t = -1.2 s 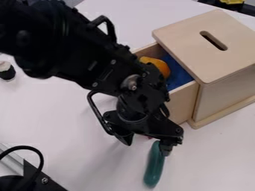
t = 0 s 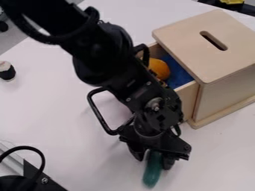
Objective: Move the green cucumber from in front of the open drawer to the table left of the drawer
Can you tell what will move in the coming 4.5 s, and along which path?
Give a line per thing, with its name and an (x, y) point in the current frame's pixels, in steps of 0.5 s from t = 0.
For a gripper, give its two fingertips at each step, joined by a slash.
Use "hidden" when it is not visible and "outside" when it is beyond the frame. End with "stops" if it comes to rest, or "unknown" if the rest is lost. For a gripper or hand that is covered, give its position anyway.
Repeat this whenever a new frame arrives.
green cucumber: (154, 164) (157, 167) (167, 163) (159, 127) (129, 80) (103, 52) (92, 53) (88, 64) (88, 74) (88, 75)
black robot gripper: (140, 160)/(167, 169) (151, 163)/(170, 170) (162, 160)/(181, 167) (154, 121)/(176, 126) (122, 78)/(143, 78) (96, 53)/(115, 51) (84, 55)/(102, 53) (81, 67)/(97, 66) (77, 76)/(97, 74) (70, 71)/(98, 67)

